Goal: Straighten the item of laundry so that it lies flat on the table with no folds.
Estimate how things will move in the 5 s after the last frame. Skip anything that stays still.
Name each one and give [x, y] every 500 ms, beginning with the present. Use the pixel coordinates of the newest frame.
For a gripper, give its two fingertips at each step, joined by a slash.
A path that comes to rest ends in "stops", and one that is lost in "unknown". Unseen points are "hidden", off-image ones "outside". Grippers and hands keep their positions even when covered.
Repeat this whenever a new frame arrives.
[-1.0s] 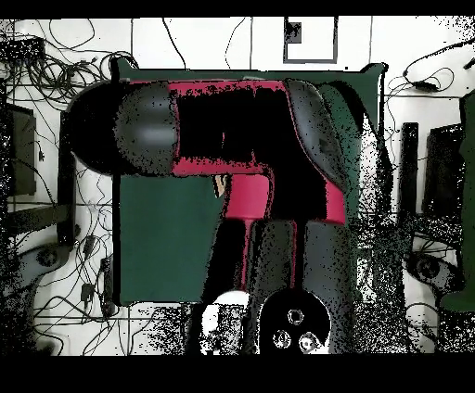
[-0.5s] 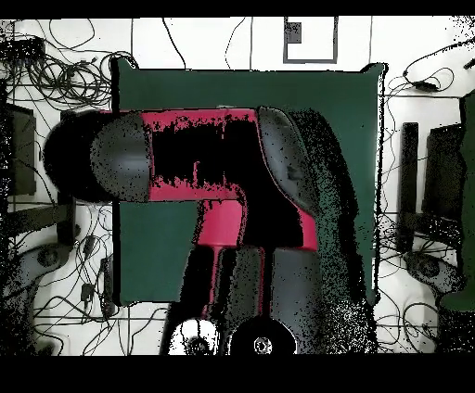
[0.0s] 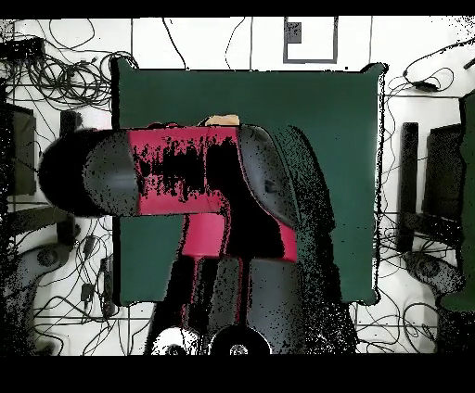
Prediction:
gripper: [212, 146]/[212, 146] [216, 147]/[216, 147] [234, 146]/[234, 146] [253, 150]/[253, 150] [251, 151]/[251, 151] [251, 151]/[251, 151] [248, 142]/[264, 158] [260, 140]/[276, 157] [276, 137]/[291, 155] [274, 132]/[290, 150] [273, 127]/[289, 145]

